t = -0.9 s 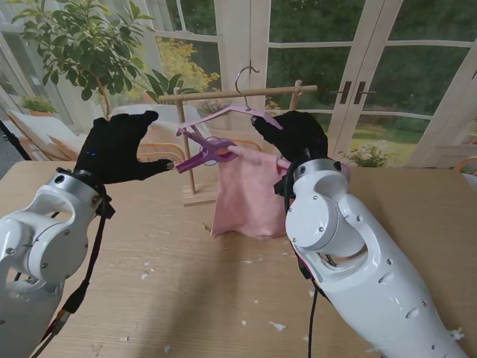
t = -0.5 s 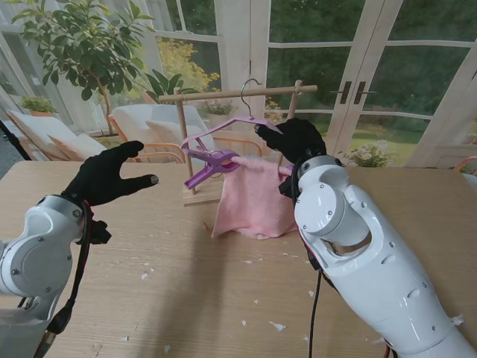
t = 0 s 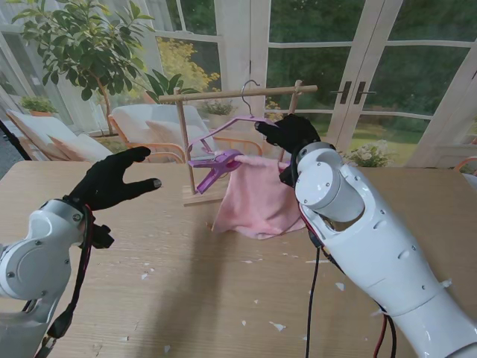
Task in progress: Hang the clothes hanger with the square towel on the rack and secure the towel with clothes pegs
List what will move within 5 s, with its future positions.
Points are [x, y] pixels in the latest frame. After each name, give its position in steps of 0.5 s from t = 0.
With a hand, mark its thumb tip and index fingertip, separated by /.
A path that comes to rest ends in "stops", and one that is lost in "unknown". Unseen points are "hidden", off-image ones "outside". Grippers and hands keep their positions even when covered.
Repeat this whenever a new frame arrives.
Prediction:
purple clothes hanger: [255, 137] [251, 135] [245, 127] [252, 131] [256, 134] [257, 136] stops
purple clothes peg: [215, 167] [213, 164] [205, 156] [213, 158] [216, 161] stops
left robot hand: [160, 183]/[149, 151] [168, 210]/[157, 185] [173, 216]/[163, 192] [176, 219]/[168, 195] [177, 221]/[168, 196] [177, 222]/[168, 197] [177, 223]/[168, 198] [178, 224]/[169, 198] [182, 223]/[173, 197] [193, 223]/[185, 198] [198, 219]/[189, 196]
right robot hand: [256, 125]/[269, 125] [252, 124]/[265, 123] [247, 118]/[259, 118] [254, 120]/[265, 121] [256, 123]/[267, 124] [256, 125]/[267, 125] [256, 124]/[267, 123] [256, 121]/[269, 116] [261, 122]/[275, 110] [259, 161]/[269, 137] [239, 210]/[239, 177]

